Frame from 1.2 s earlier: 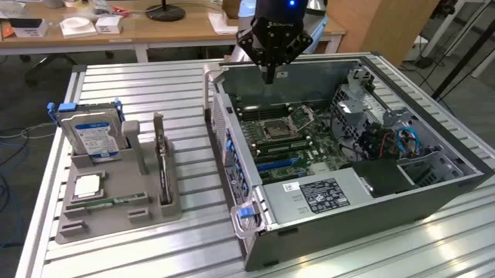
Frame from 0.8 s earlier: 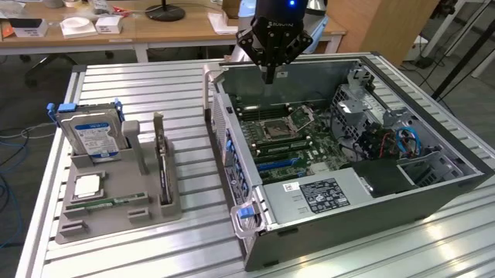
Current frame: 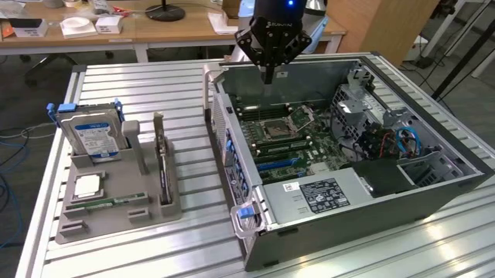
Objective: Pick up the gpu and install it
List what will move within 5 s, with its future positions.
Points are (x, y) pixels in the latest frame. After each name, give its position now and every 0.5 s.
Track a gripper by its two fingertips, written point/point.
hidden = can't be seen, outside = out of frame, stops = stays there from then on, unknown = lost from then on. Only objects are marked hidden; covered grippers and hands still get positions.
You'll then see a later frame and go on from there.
black robot gripper: (266, 83)/(270, 83) (263, 84)/(266, 84) (259, 84)/(263, 84) (256, 84)/(260, 84) (252, 84)/(256, 84) (249, 85)/(252, 85) (246, 85)/(250, 85) (244, 85)/(248, 85) stops

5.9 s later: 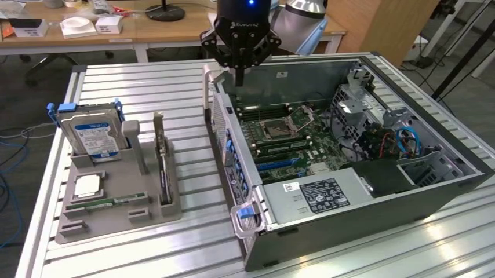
black robot gripper: (237, 86)/(241, 86) (233, 86)/(237, 86) (230, 86)/(234, 86) (227, 86)/(231, 86) (223, 87)/(228, 87) (220, 87)/(225, 87) (218, 88)/(223, 88) (216, 88)/(220, 88) (213, 88)/(218, 88) (211, 88)/(216, 88) (209, 89)/(213, 89)

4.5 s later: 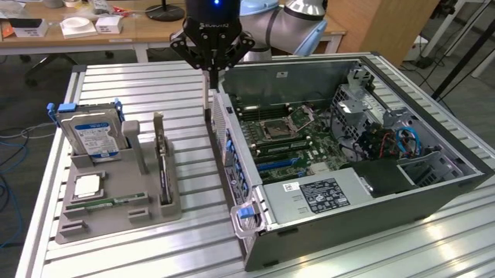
black robot gripper: (211, 88)/(216, 88) (209, 89)/(213, 89) (205, 89)/(210, 89) (200, 89)/(204, 89) (194, 90)/(199, 90) (189, 90)/(193, 90) (184, 90)/(189, 90) (180, 91)/(185, 91) (176, 91)/(181, 91) (172, 92)/(177, 92) (169, 92)/(173, 92)

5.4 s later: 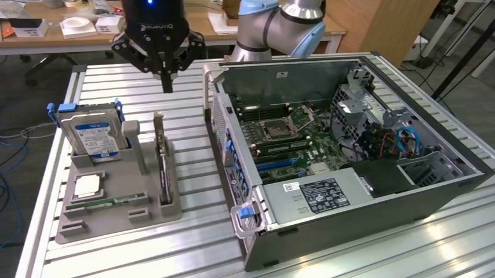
black robot gripper: (166, 93)/(170, 92) (161, 93)/(166, 92) (158, 93)/(163, 93) (157, 93)/(162, 93) (155, 93)/(160, 93) (154, 93)/(159, 93) (152, 94)/(157, 94) (148, 94)/(153, 94) (144, 96)/(149, 96) (140, 98)/(145, 97) (138, 99)/(142, 98)

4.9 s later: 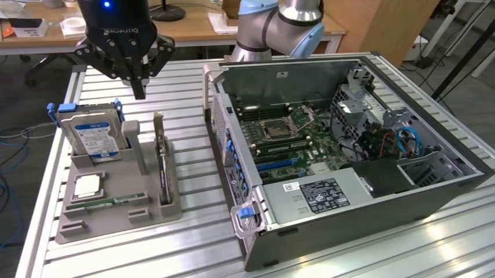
black robot gripper: (138, 99)/(142, 98) (138, 99)/(142, 98) (138, 99)/(142, 98) (138, 99)/(142, 98) (131, 99)/(149, 98) (127, 99)/(154, 97) (124, 98)/(156, 97) (121, 98)/(158, 96) (121, 98)/(160, 96) (124, 99)/(163, 96) (127, 99)/(166, 97)

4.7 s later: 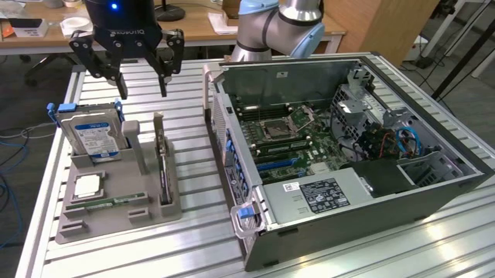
black robot gripper: (125, 99)/(164, 97) (128, 100)/(167, 97) (131, 100)/(170, 98) (132, 102)/(171, 100) (132, 103)/(172, 100) (133, 103)/(172, 100) (133, 104)/(172, 101) (133, 105)/(172, 103) stops

